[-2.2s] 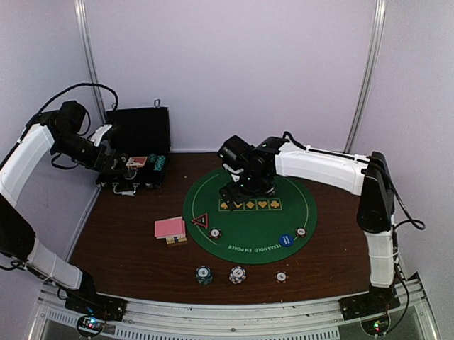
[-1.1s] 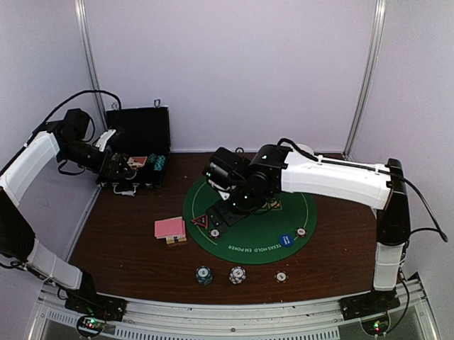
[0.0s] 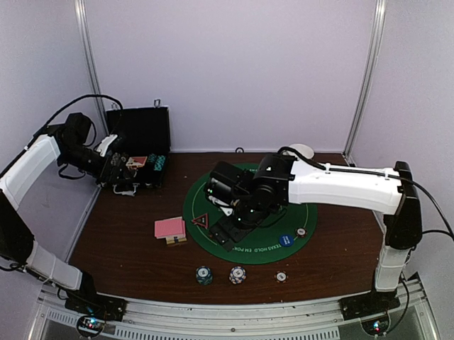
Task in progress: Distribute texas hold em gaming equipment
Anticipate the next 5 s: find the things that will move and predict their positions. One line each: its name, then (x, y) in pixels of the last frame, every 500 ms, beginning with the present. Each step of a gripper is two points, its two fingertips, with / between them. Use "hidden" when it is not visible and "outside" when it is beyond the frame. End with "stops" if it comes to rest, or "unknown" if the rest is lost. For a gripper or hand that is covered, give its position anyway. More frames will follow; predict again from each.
robot's left gripper: (119, 175)/(133, 180) (115, 174)/(129, 180) (113, 177)/(127, 184) (113, 179)/(127, 187) (118, 182)/(131, 189) (115, 181)/(128, 189) (114, 180)/(127, 188) (114, 181)/(127, 189) (114, 176)/(127, 184) stops
robot's right gripper: (220, 243)/(245, 221) (217, 241)/(243, 219) (227, 243)/(253, 222) (220, 239)/(246, 219) (222, 253)/(248, 232) (222, 269)/(245, 245) (222, 284)/(242, 261) (225, 284)/(244, 263) (229, 282)/(242, 268) (233, 279)/(241, 271) (232, 262)/(241, 254)

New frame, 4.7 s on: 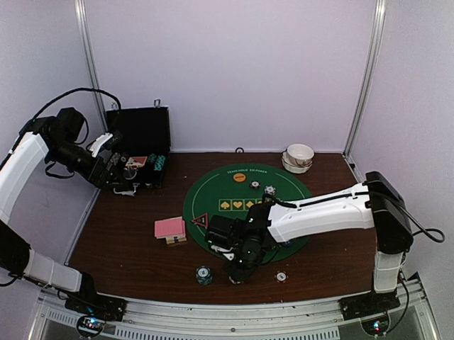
robot's right gripper: (235, 278)/(243, 269) (231, 235)/(241, 228) (228, 244)/(237, 237) (223, 245)/(238, 235) (222, 237)/(241, 222) (225, 253)/(249, 234) (228, 274)/(251, 252) (227, 285)/(247, 264) (231, 285)/(246, 269) (232, 281)/(241, 271) (234, 281)/(244, 269)

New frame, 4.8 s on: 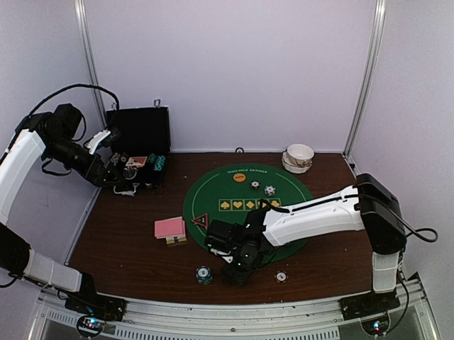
robot's right gripper: (232, 282)/(244, 268) (235, 280)/(244, 269) (233, 278)/(244, 267) (232, 280)/(245, 266) (233, 280)/(244, 267) (234, 280)/(243, 269) (236, 271)/(244, 262) (272, 223)/(282, 217) (298, 215)/(308, 213) (297, 216)/(307, 214) (300, 222)/(310, 220)

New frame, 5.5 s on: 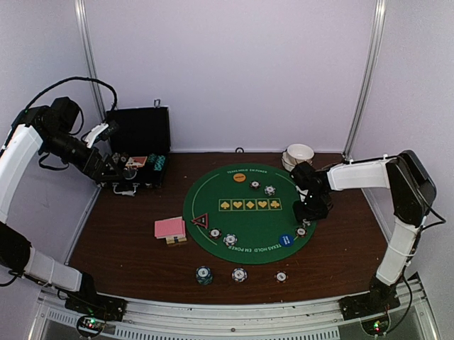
dark green poker chips: (204, 273) (204, 273) (204, 273) hidden hidden hidden hidden hidden hidden (287, 184) (285, 190)
robot's right gripper: (299, 221)/(313, 218) (272, 199)/(296, 191) (198, 278)/(217, 252) (196, 283)/(210, 260) (201, 284)/(210, 268) (199, 283)/(208, 266) (202, 276)/(208, 267) (208, 249)/(214, 240) (265, 176)/(274, 172) (282, 186)/(291, 183) (283, 191)/(291, 188)

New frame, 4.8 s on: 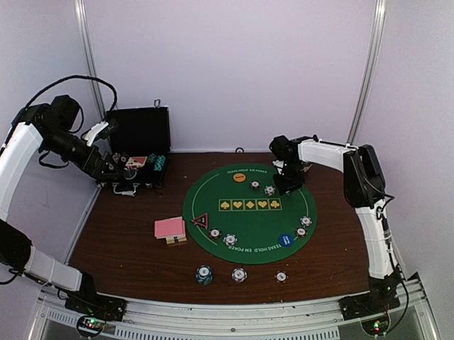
robot's right gripper: (283, 193)/(291, 191) (279, 190)/(293, 186) (242, 179)/(264, 166) (201, 279)/(217, 251) (198, 286)/(210, 260) (200, 286)/(209, 266) (199, 283)/(206, 265) (202, 281)/(208, 268) (200, 273)/(205, 263) (225, 215)/(233, 208) (227, 220)/(235, 214)

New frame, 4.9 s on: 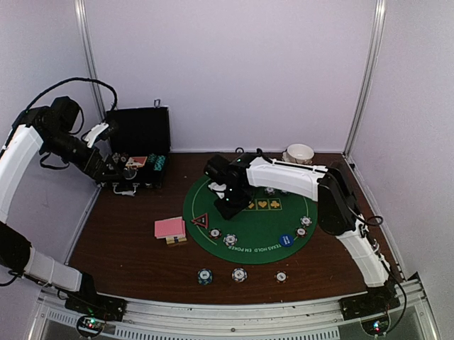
robot's left gripper: (108, 167)/(122, 176) (108, 166)/(121, 176) (108, 166)/(121, 176) (108, 166)/(121, 176) (108, 166)/(121, 176) (108, 166)/(121, 176) (107, 167)/(121, 176) (107, 166)/(121, 176) (107, 167)/(121, 177) (111, 176)/(123, 186) (117, 185)/(127, 197)
robot's right gripper: (227, 216)/(235, 210) (222, 222)/(236, 212) (203, 224)/(220, 207) (198, 279)/(211, 255) (202, 285)/(213, 265) (205, 282)/(210, 272) (205, 282)/(211, 272) (205, 281)/(210, 271) (209, 263)/(216, 253) (259, 247)/(268, 239) (264, 249)/(272, 242)

